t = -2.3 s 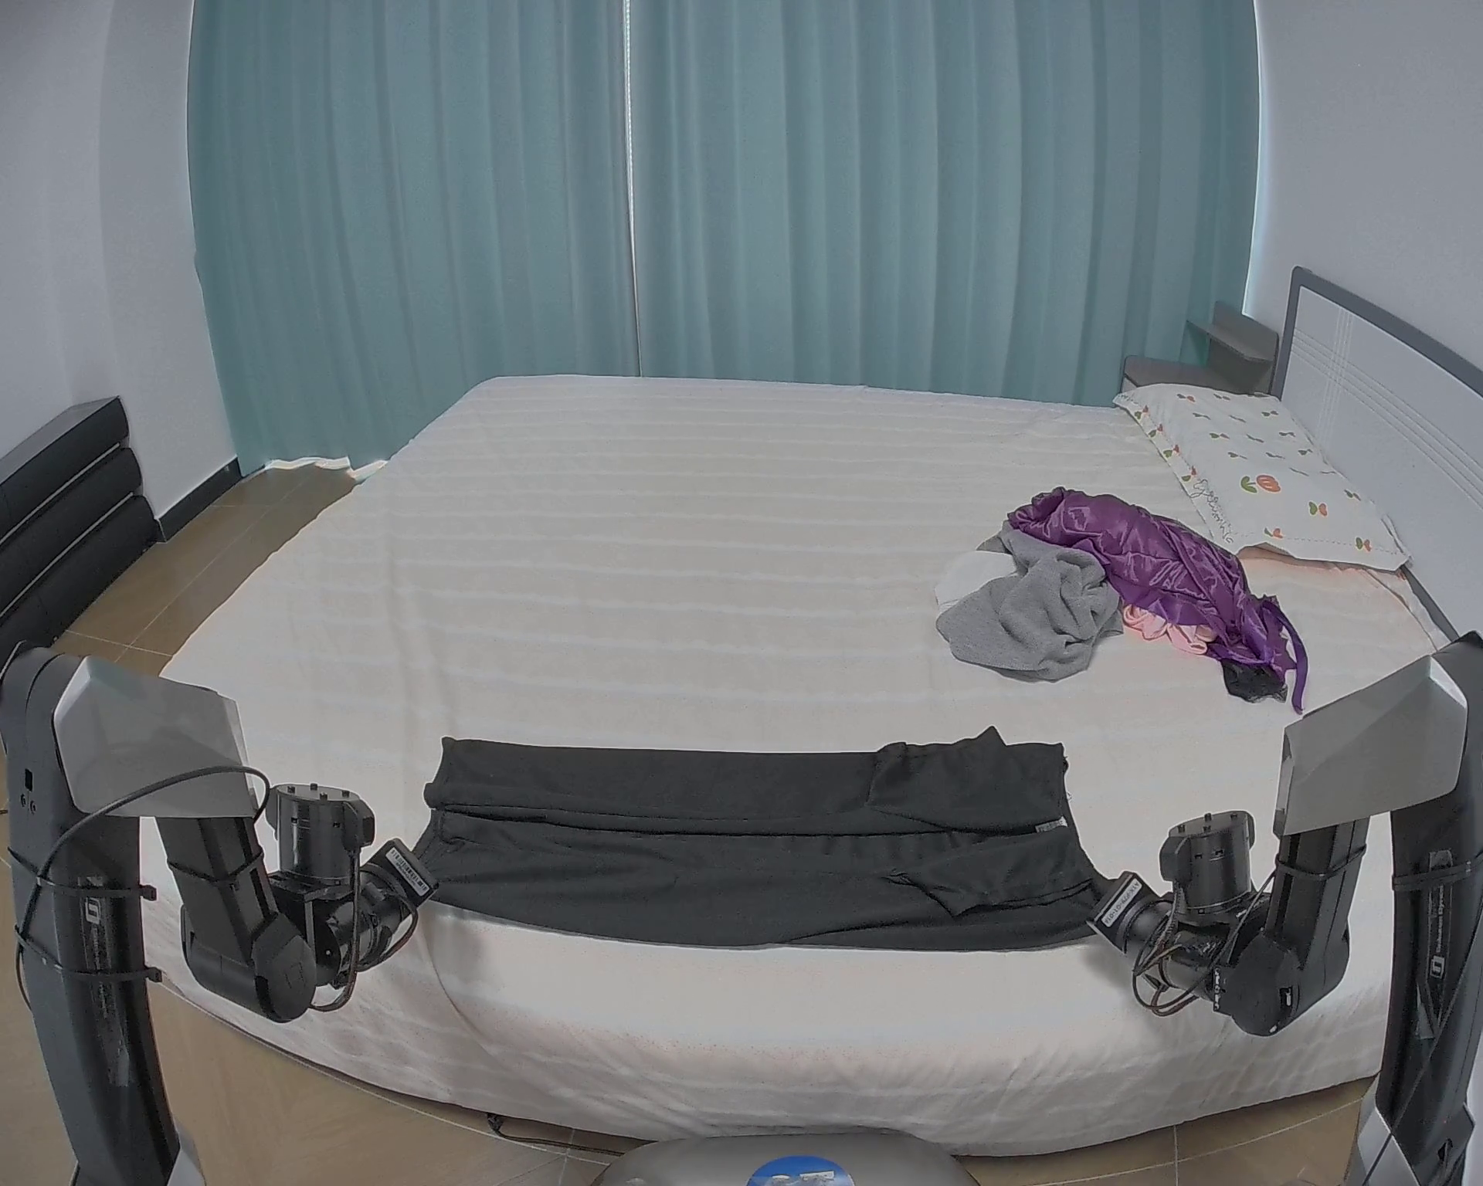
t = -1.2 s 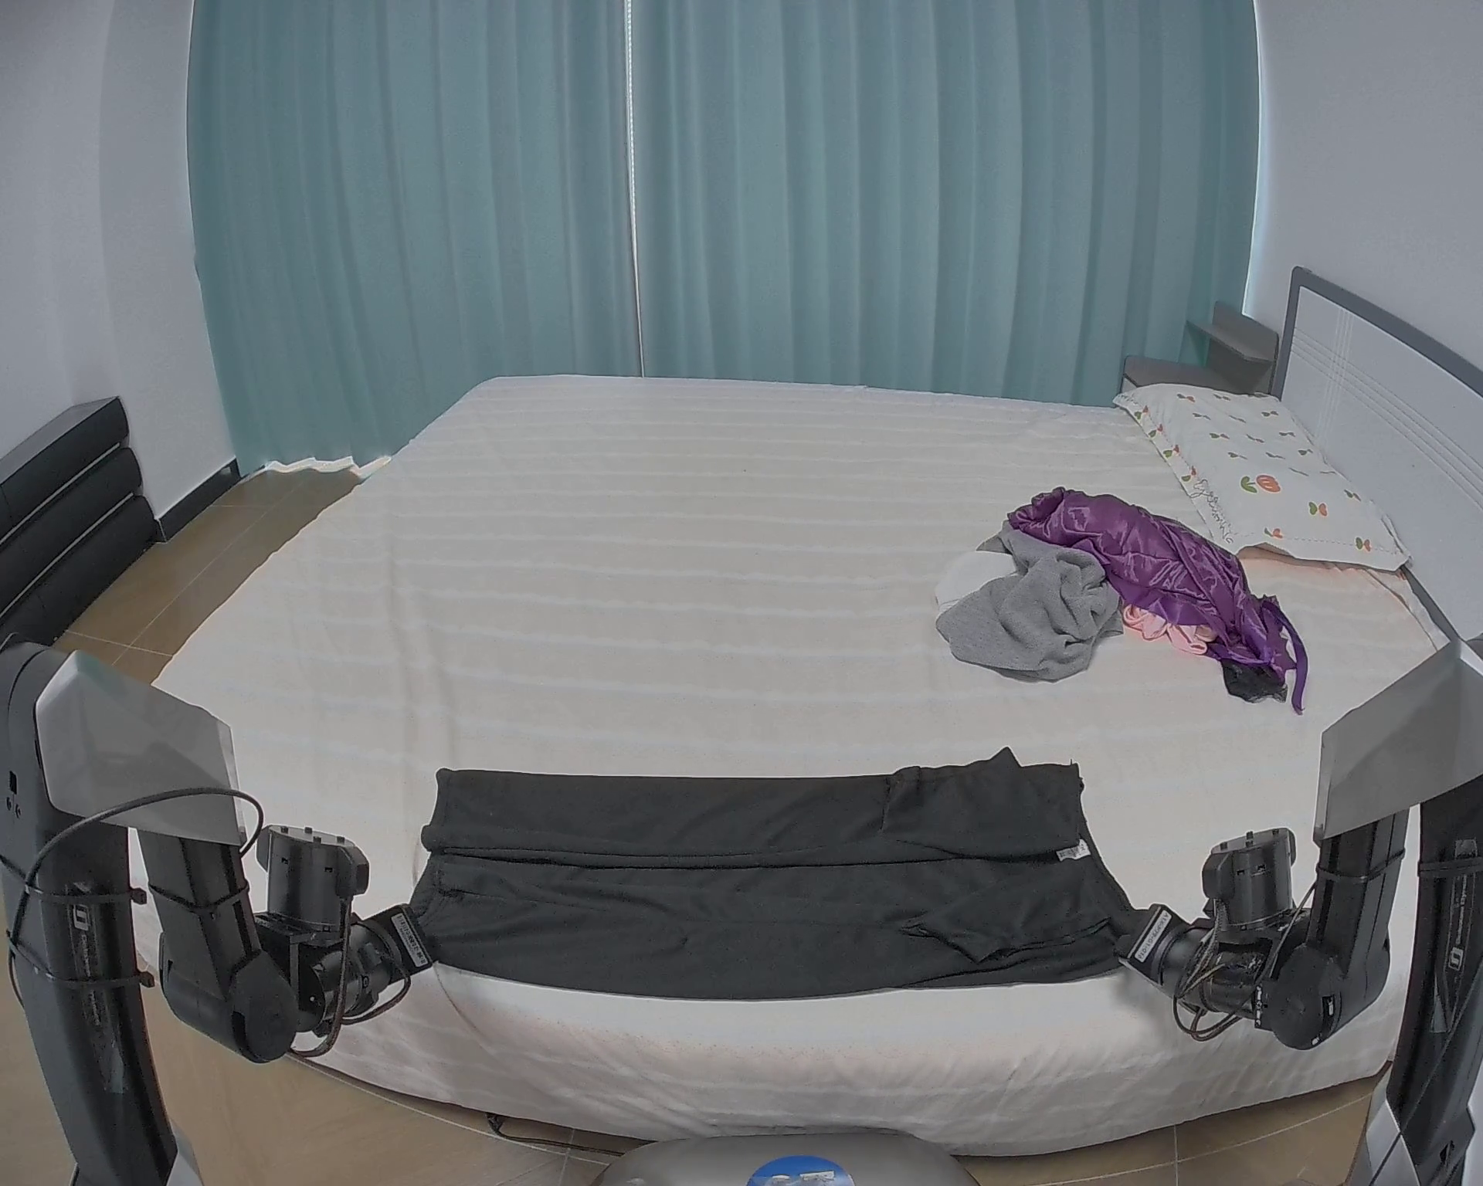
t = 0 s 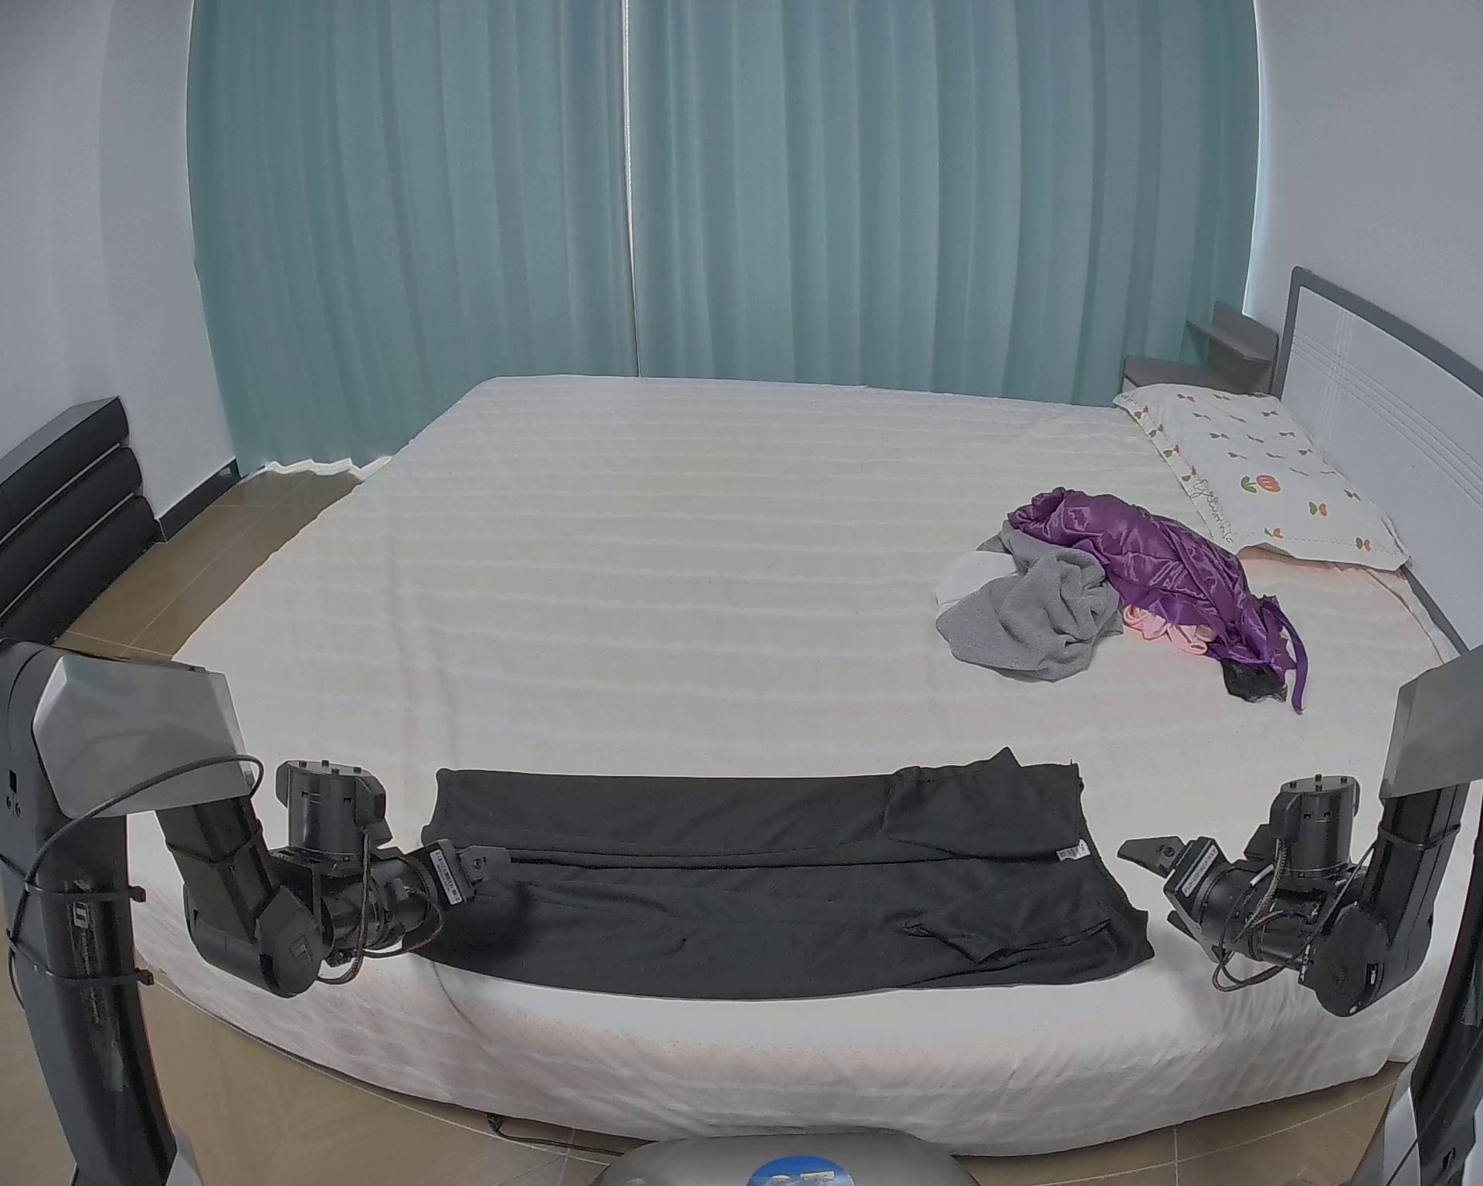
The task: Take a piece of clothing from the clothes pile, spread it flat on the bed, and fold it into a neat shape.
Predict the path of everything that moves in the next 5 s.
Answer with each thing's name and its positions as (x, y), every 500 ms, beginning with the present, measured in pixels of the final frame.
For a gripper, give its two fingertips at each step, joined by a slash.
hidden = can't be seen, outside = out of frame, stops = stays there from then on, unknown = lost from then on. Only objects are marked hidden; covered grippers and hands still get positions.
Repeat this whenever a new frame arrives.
robot's left gripper: (419, 886)/(500, 853) (441, 868)/(445, 866) (423, 854)/(428, 851) (418, 858)/(422, 856) (417, 857)/(421, 854) (416, 857)/(420, 855) (400, 854)/(404, 851) (390, 839)/(394, 836) (378, 837)/(382, 835) (400, 832)/(405, 830) (418, 850)/(422, 848)
robot's right gripper: (1125, 852)/(1172, 916) (1117, 854)/(1166, 917) (1067, 839)/(1122, 886) (1045, 843)/(1102, 870) (1030, 857)/(1088, 880) (1067, 866)/(1075, 869) (1095, 851)/(1098, 852) (1112, 837)/(1114, 839) (1138, 849)/(1140, 850) (1109, 840)/(1112, 842) (1089, 845)/(1092, 847)

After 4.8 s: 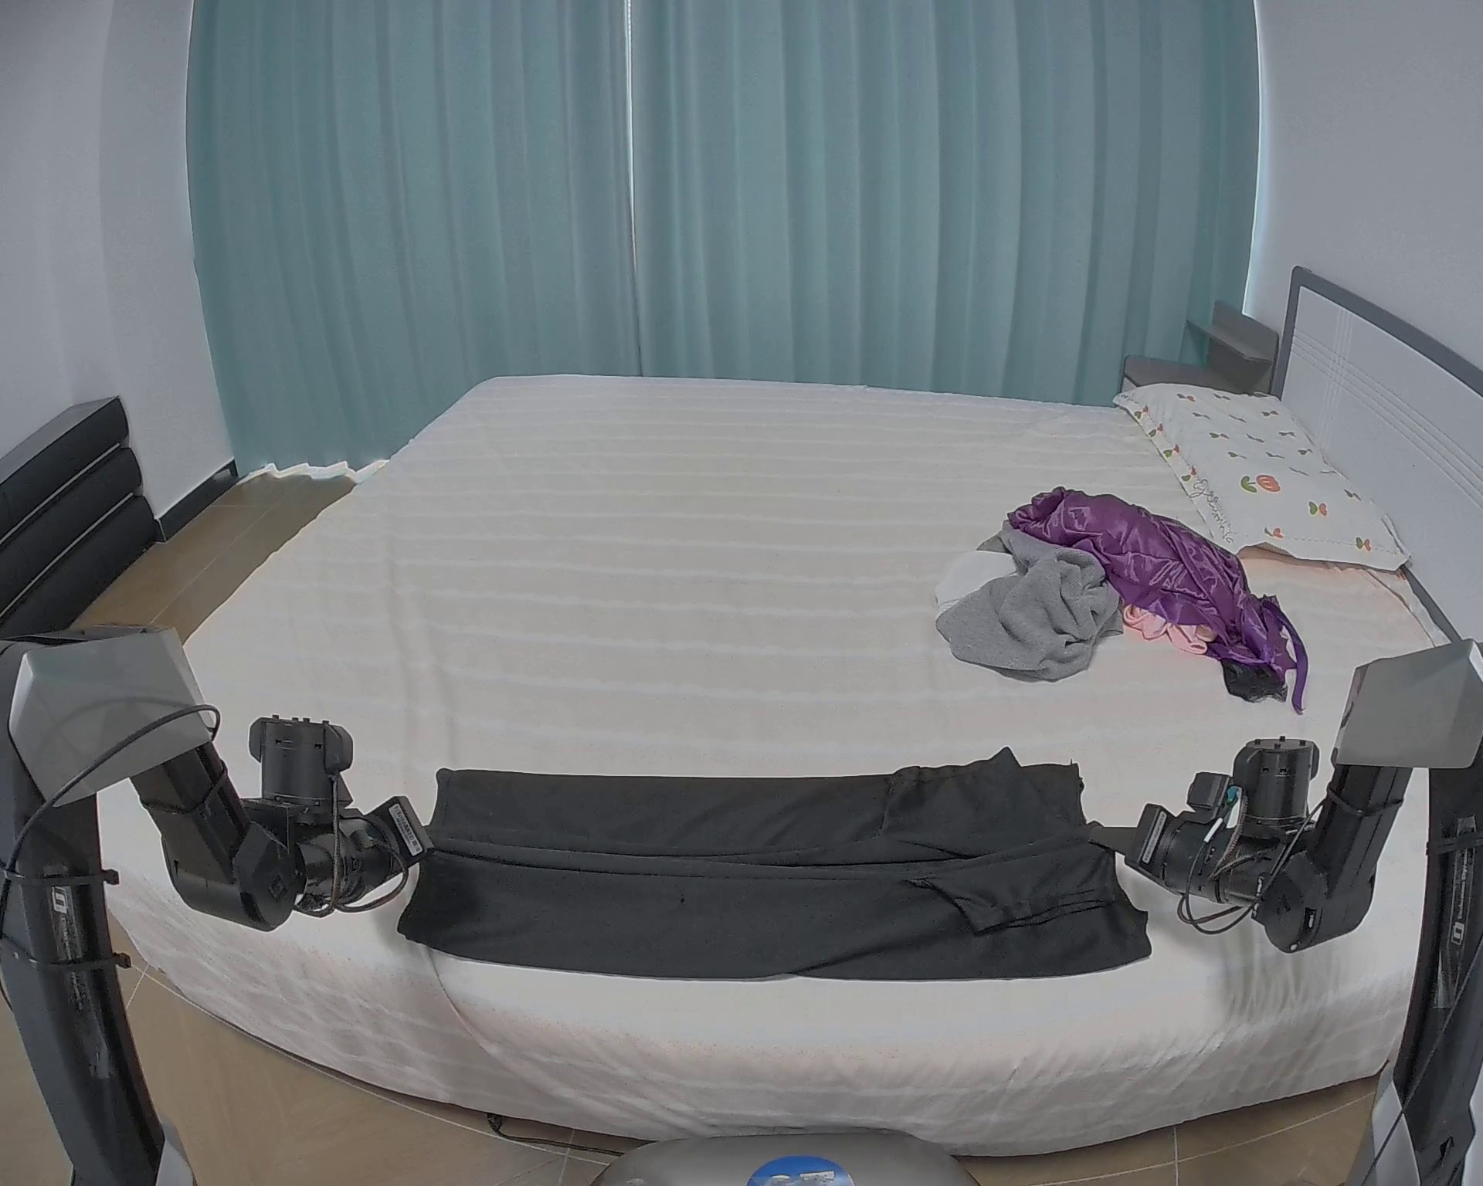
black trousers: (769, 873) (769, 873) (769, 873) (769, 873) (772, 914) stops
robot's left gripper: (413, 843)/(417, 840) (414, 854)/(423, 849) (382, 875)/(453, 827) (362, 834)/(417, 766) (401, 812)/(459, 750) (431, 801)/(452, 786) (422, 797)/(426, 794) (405, 831)/(470, 779) (415, 857)/(490, 833) (414, 875)/(493, 862) (460, 884)/(468, 883)
robot's right gripper: (1097, 835)/(1099, 837) (1082, 851)/(1086, 853) (1061, 815)/(1107, 856) (1088, 771)/(1120, 831) stops

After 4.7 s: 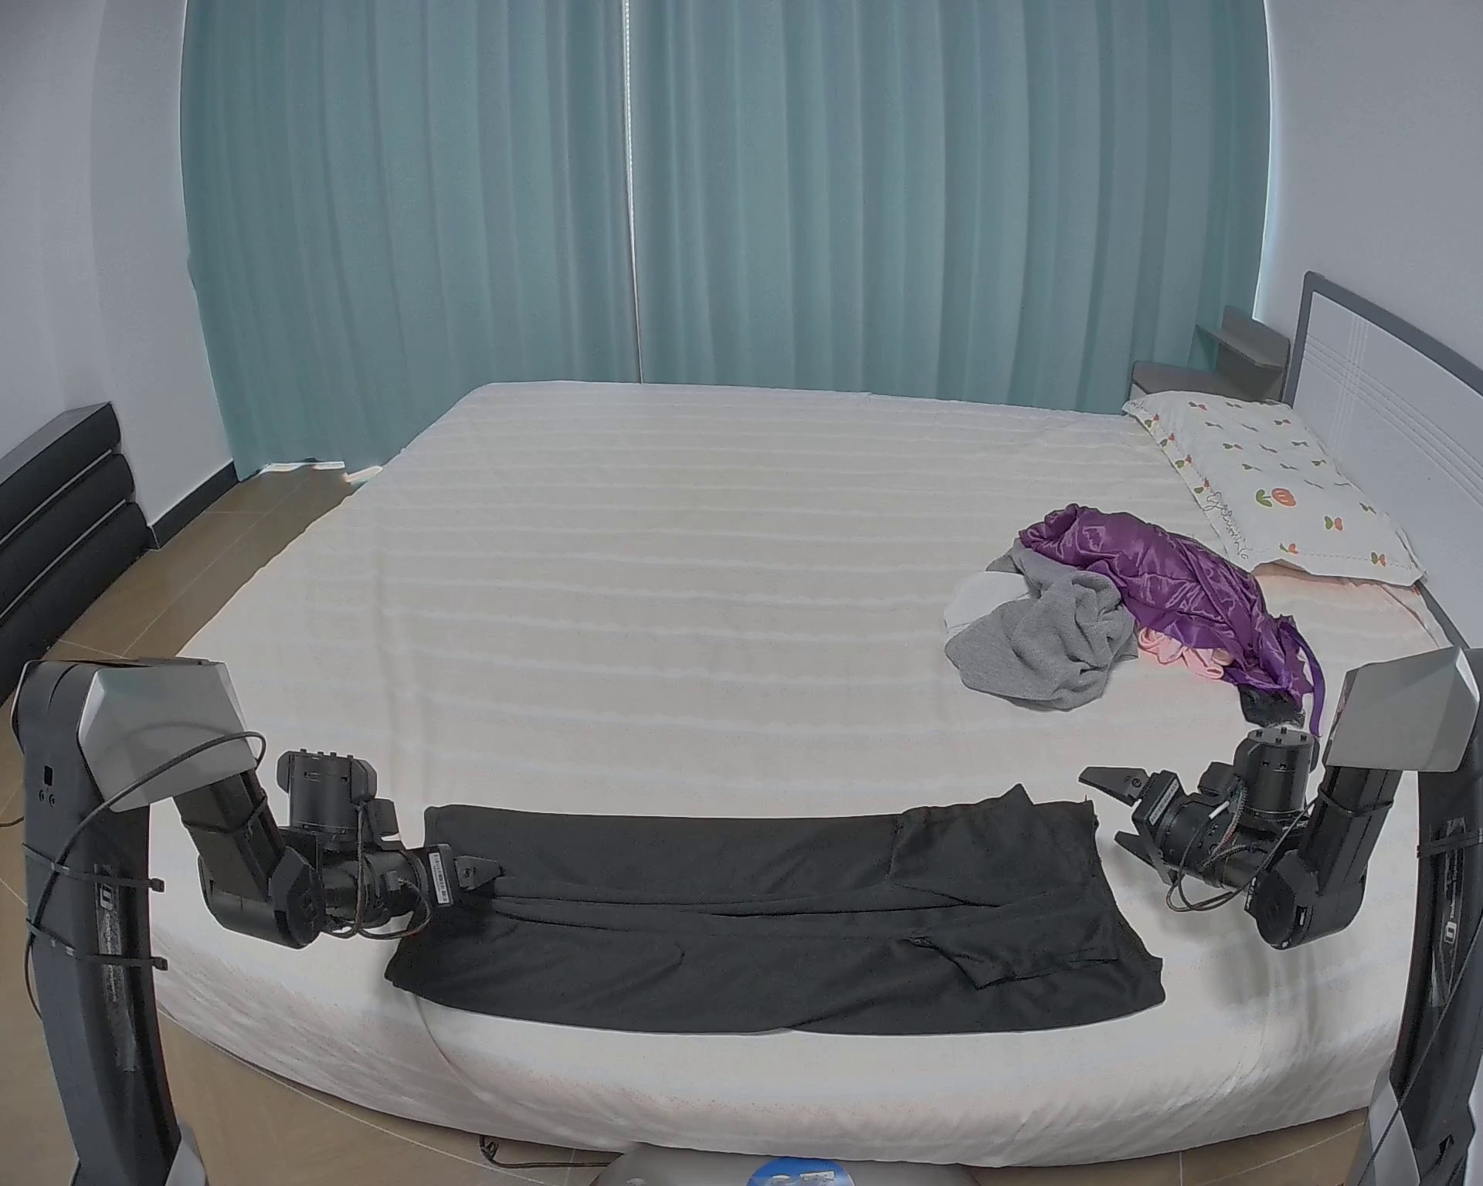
black trousers: (772, 917) (773, 916) (775, 906) (775, 887) (750, 890) (717, 894) (667, 899) (628, 909) (631, 917) (651, 916) (672, 915)
robot's left gripper: (423, 879)/(496, 869) (457, 879)/(464, 878) (458, 848)/(465, 846) (472, 821)/(479, 818) (493, 806)/(500, 802) (535, 791)/(542, 787) (631, 782)/(639, 779) (683, 818)/(700, 814) (619, 839)/(717, 800) (522, 863)/(589, 792) (493, 883)/(548, 807)
robot's right gripper: (1086, 777)/(1120, 836) (1090, 775)/(1124, 835) (1133, 790)/(1157, 861) (1158, 808)/(1173, 889) (1154, 814)/(1170, 895) (1153, 815)/(1169, 896) (1151, 818)/(1169, 897) (1147, 822)/(1166, 900) stops

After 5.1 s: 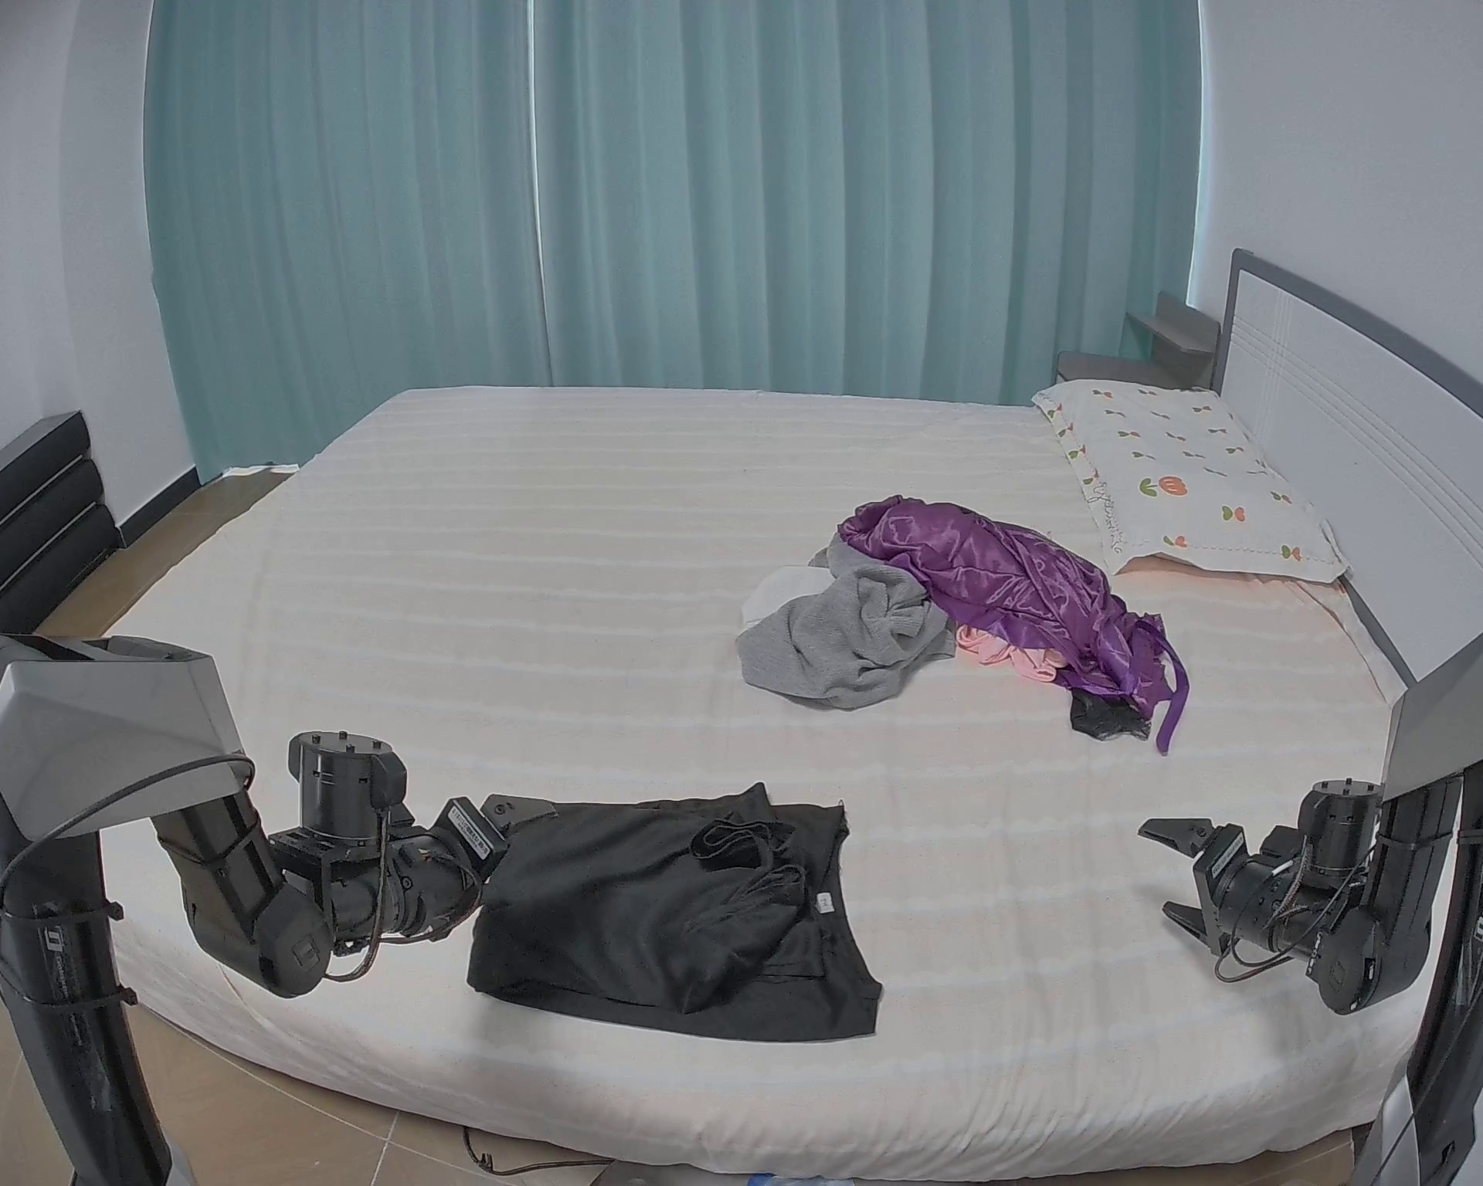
black trousers: (674, 915) (744, 919) (813, 924) (855, 927) stops
robot's left gripper: (492, 884)/(547, 808) (492, 889)/(547, 813) (493, 889)/(549, 813) (495, 887)/(551, 813) (494, 883)/(549, 810) (493, 895)/(551, 824) (488, 908)/(546, 837) stops
robot's right gripper: (1144, 830)/(1167, 906) (1051, 852)/(1108, 907) (935, 899)/(1033, 905) (902, 942)/(1008, 921) (1017, 969)/(1117, 945) (972, 913)/(1064, 911) (983, 964)/(1000, 959) (1043, 979)/(1047, 978) (994, 940)/(1083, 928) (858, 858)/(951, 885) (804, 848)/(895, 881)

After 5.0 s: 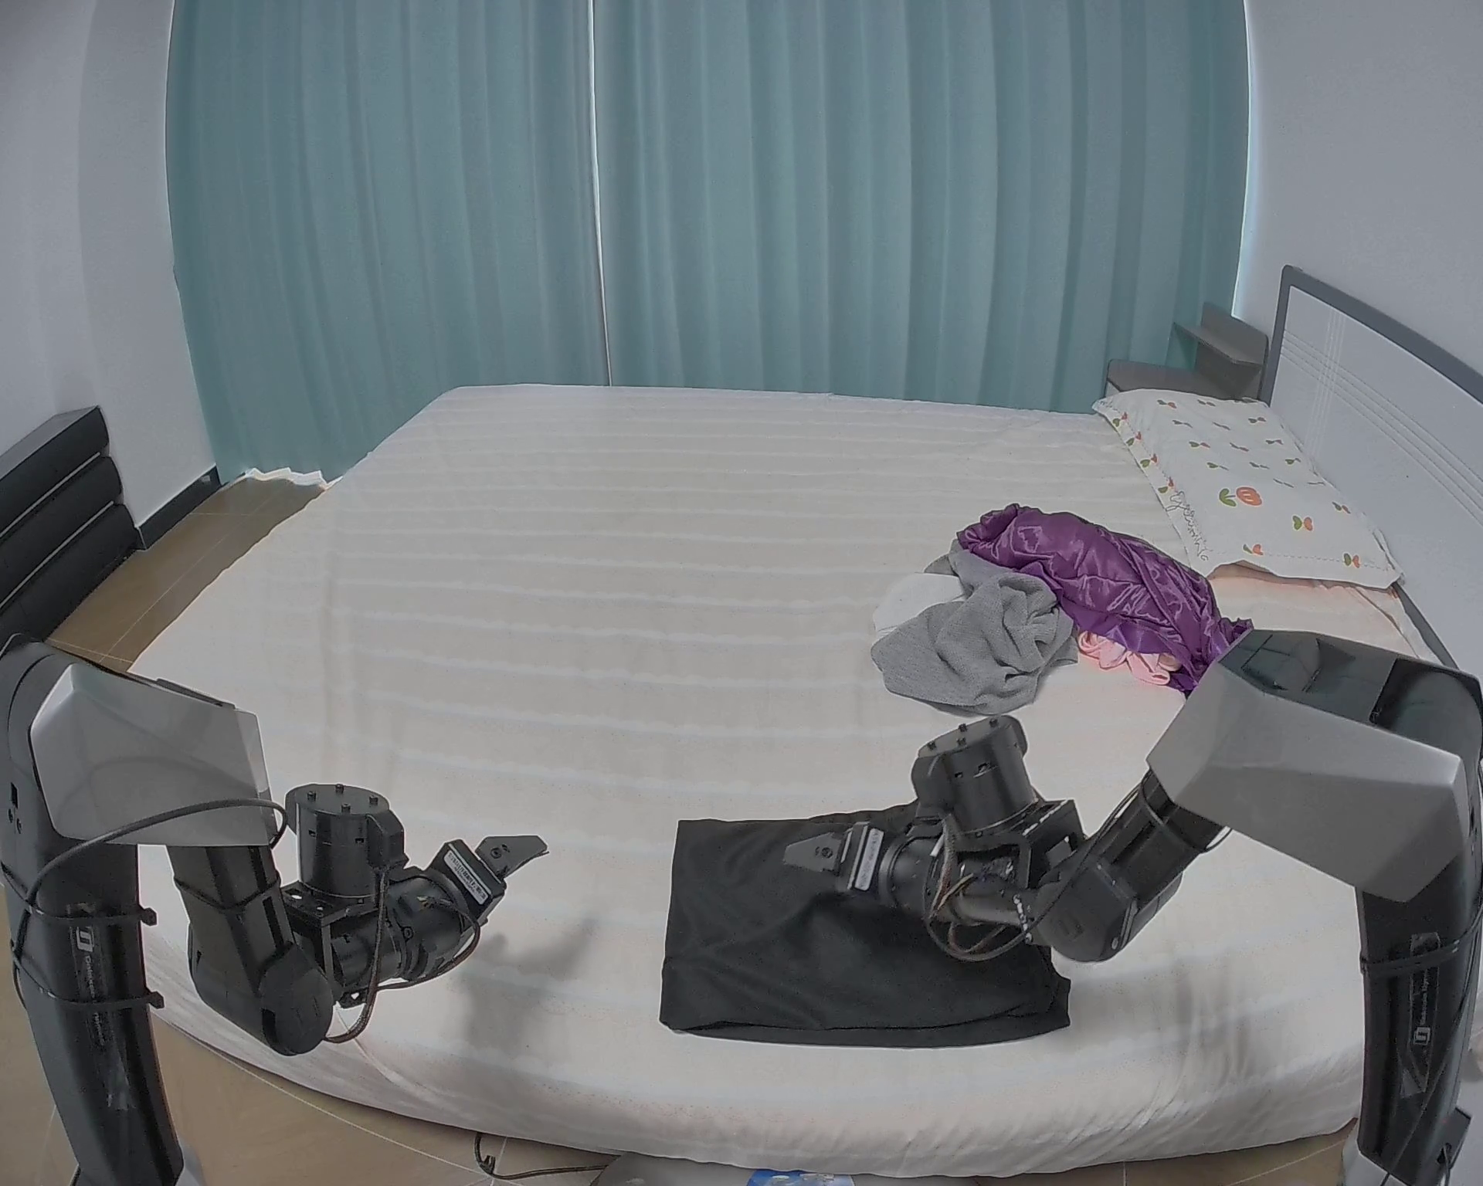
robot's left gripper: (483, 912)/(540, 843) (482, 913)/(540, 844) (482, 913)/(540, 844) (483, 913)/(541, 844) (493, 861)/(556, 796) (610, 826)/(686, 768) (664, 829)/(748, 784) (697, 821)/(720, 809) (688, 803)/(693, 799) (661, 821)/(721, 781) (613, 835)/(684, 766)
robot's right gripper: (804, 848)/(895, 881) (983, 753)/(1059, 790) (957, 766)/(1029, 804) (1000, 798)/(1008, 803) (1026, 786)/(1029, 788) (1023, 783)/(1026, 785) (1014, 791)/(1017, 794) (1014, 790)/(1017, 793) (1016, 780)/(1019, 783) (1001, 775)/(1033, 803) (1008, 835)/(1066, 882)

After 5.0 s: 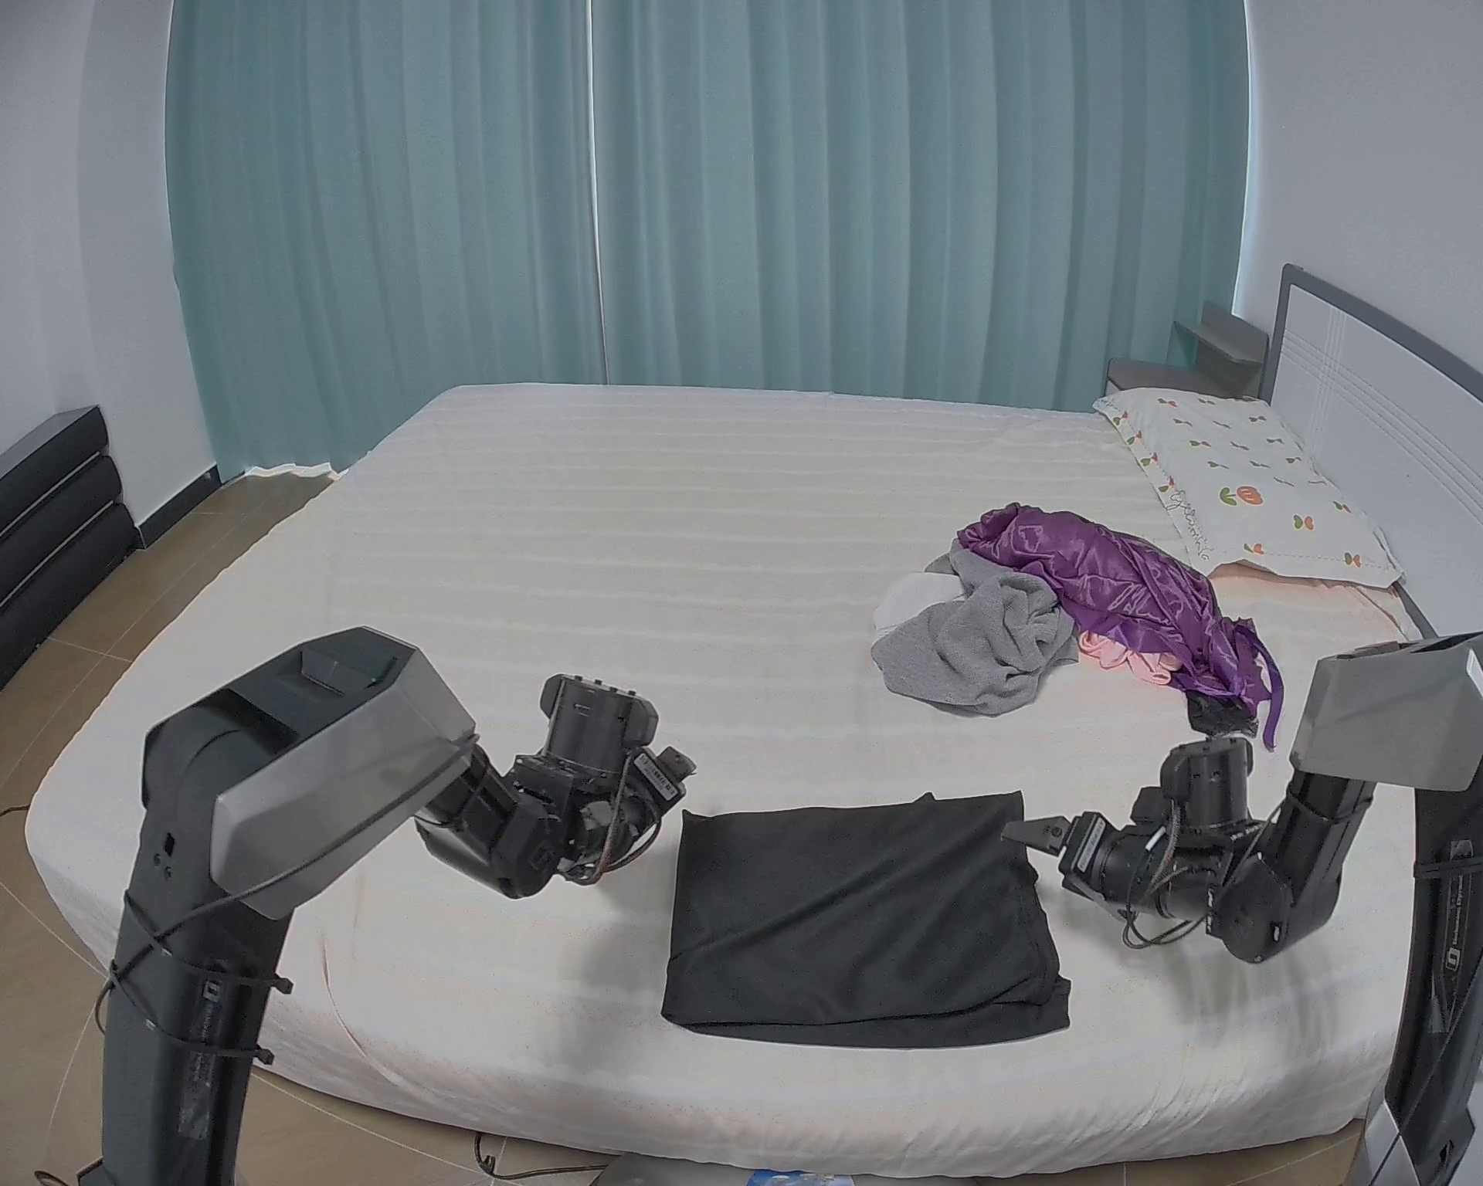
black trousers: (860, 924) (860, 924) (862, 924) (869, 926) (871, 927) (871, 927) (873, 925) (874, 924) (874, 924) (843, 925) (813, 927)
robot's left gripper: (613, 835)/(684, 766) (515, 866)/(570, 781) (504, 868)/(558, 781) (504, 868)/(558, 781) (504, 868)/(558, 781) (504, 867)/(557, 780) (506, 873)/(560, 787) (506, 874)/(561, 788) (505, 874)/(560, 789) (520, 879)/(577, 795) (546, 890)/(626, 828)
robot's right gripper: (1008, 835)/(1066, 882) (1002, 931)/(1064, 952) (1040, 981)/(1050, 982) (1064, 1002)/(1068, 1002) (1038, 985)/(1106, 986) (991, 820)/(1050, 849) (990, 796)/(1019, 815) (1015, 801)/(1019, 804) (1019, 776)/(1069, 826) (1088, 809)/(1119, 881) (1081, 815)/(1114, 887)

